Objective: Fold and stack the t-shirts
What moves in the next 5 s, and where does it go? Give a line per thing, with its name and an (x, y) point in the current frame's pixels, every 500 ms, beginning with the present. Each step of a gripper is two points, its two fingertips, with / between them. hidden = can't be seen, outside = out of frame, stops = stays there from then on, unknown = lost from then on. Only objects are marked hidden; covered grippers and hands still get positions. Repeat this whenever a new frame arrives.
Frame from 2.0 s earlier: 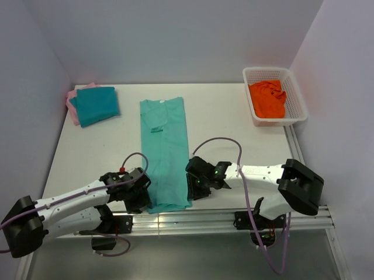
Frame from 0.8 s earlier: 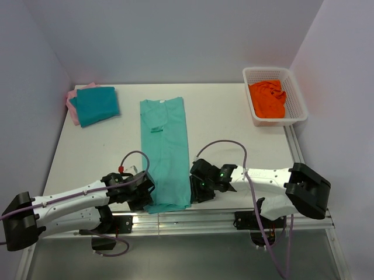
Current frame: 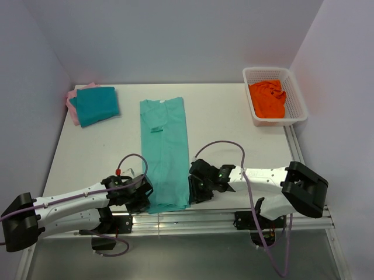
mint green t-shirt: (165, 154) (165, 154) (165, 154) (165, 154) (165, 150) (164, 140) (164, 136) stops
robot's left gripper: (140, 210)/(148, 205) (141, 209)/(149, 205) (141, 210)/(147, 207) (147, 208)/(147, 208) (148, 191)/(148, 191) (144, 166)/(144, 166) (142, 146)/(142, 146) (133, 135)/(150, 127) (125, 155)/(140, 144) (132, 167)/(145, 157) (139, 169)/(150, 161)
robot's right gripper: (189, 202)/(195, 202) (186, 202)/(192, 202) (184, 201)/(184, 201) (188, 201)/(188, 201) (187, 191)/(187, 191) (188, 163)/(188, 163) (185, 148)/(185, 148) (183, 136)/(198, 137) (195, 154)/(210, 157) (188, 162)/(201, 165) (184, 159)/(197, 162)

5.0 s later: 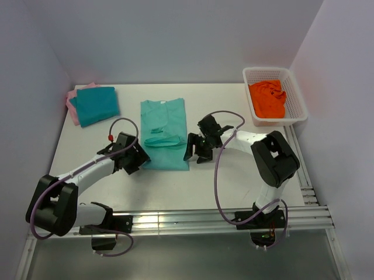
mint green t-shirt: (164, 135) (165, 137) (166, 140) (170, 143) (172, 143) (171, 137) (171, 137) (171, 137) (171, 136) (173, 131) (175, 131)
robot's left gripper: (139, 168)/(149, 159) (145, 167)/(154, 160) (147, 168)/(147, 168) (145, 166)/(145, 166) (149, 147)/(149, 147) (146, 108)/(159, 96) (136, 118)/(148, 106) (136, 128)/(148, 117) (134, 127)/(147, 117) (135, 130)/(148, 120) (140, 140)/(154, 132)
robot's right gripper: (184, 159)/(197, 162) (181, 165)/(184, 165) (183, 170)/(183, 170) (192, 170)/(192, 170) (193, 159)/(193, 159) (181, 115)/(197, 121) (199, 121)/(214, 130) (194, 128)/(194, 128) (185, 127)/(185, 127) (188, 124)/(188, 124) (180, 93)/(186, 98)

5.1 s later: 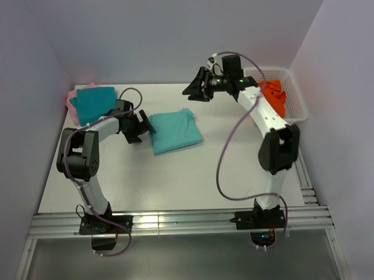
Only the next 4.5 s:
mint green t-shirt: (175, 131) (176, 130) (170, 117) (144, 92) (107, 88) (97, 98) stops
robot's left gripper: (141, 140)/(155, 131) (156, 130)/(157, 130) (158, 102)/(158, 102) (138, 80)/(138, 80) (85, 76)/(86, 75) (76, 112)/(87, 98) (95, 111)/(112, 100) (87, 124)/(106, 112) stops
robot's right gripper: (183, 94)/(188, 98) (200, 134)/(206, 137) (205, 145)/(211, 148) (208, 156)/(214, 159) (207, 162)/(213, 164) (206, 160)/(213, 163) (215, 157)/(223, 159) (233, 143)/(243, 145) (235, 139)/(246, 141) (236, 139)/(248, 140)

